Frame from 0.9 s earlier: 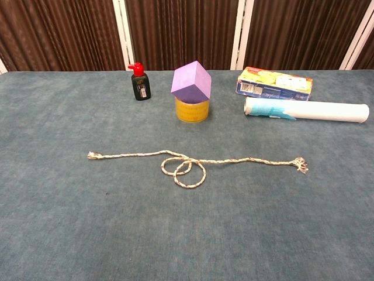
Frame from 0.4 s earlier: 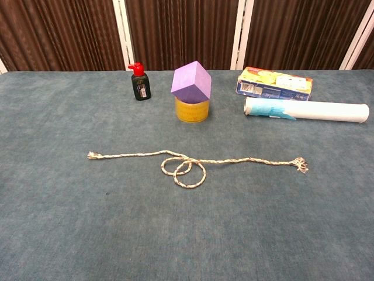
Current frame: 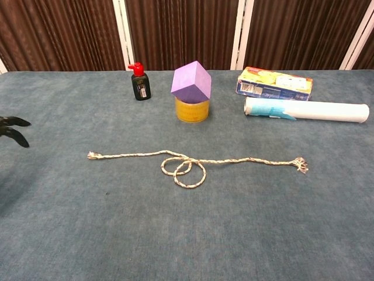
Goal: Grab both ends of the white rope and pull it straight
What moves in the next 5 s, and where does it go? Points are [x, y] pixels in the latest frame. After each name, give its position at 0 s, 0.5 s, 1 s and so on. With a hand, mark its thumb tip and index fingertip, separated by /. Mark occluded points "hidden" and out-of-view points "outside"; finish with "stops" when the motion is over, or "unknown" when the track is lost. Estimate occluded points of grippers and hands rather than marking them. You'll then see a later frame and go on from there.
left robot hand: [0, 166]/[28, 146] [65, 162]/[85, 145] [77, 159]/[89, 149] [88, 159]/[98, 151] [94, 160]/[99, 156] [94, 159]/[97, 156] [93, 158]/[94, 155] [84, 152]/[86, 149] [82, 150]/[84, 146] stops
right robot hand: outside outside outside outside outside outside [373, 162]/[338, 137] [300, 167]/[281, 147] [305, 168]/[292, 155] [301, 169]/[292, 160] [300, 168]/[294, 163]

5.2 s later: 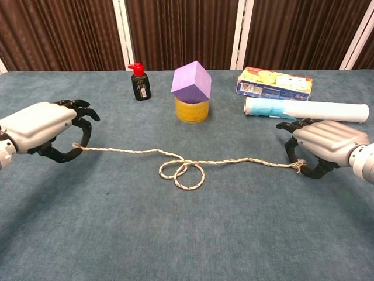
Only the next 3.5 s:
white braided rope: [190, 163] [192, 165] [199, 170] [199, 151] [202, 155] [202, 163] [205, 172] [205, 172]
left robot hand: [81, 150]/[83, 146] [68, 144]/[70, 140] [30, 135]/[32, 131] [0, 144]/[2, 141] [1, 153]/[3, 150] [4, 159]/[6, 156] [9, 167]/[15, 150] [4, 174]/[16, 136]
right robot hand: [300, 168]/[295, 164] [323, 150]/[318, 145] [373, 139]/[369, 134] outside outside outside outside outside

